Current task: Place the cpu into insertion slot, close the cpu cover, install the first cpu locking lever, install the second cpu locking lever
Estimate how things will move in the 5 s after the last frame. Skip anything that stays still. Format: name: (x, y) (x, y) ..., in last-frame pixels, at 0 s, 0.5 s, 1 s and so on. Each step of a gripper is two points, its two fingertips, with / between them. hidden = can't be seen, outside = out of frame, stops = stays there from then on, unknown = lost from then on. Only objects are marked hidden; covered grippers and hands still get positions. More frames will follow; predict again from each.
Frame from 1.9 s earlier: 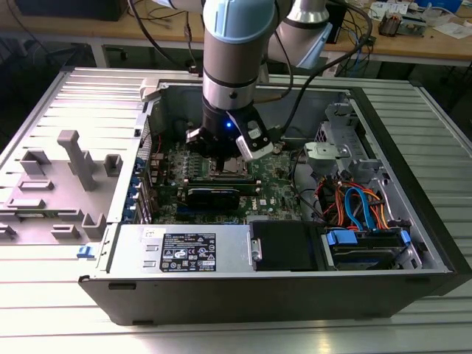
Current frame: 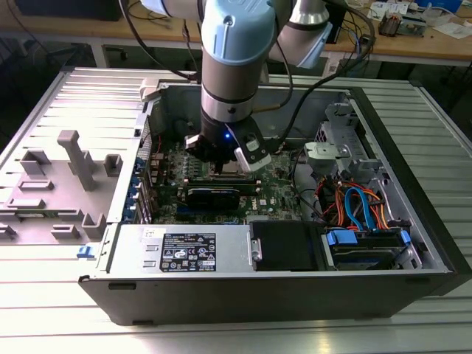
gripper: (219, 168)/(218, 168) (218, 168)/(217, 168) (218, 169)/(217, 169) (215, 171)/(214, 171) (213, 172)/(212, 172) stops

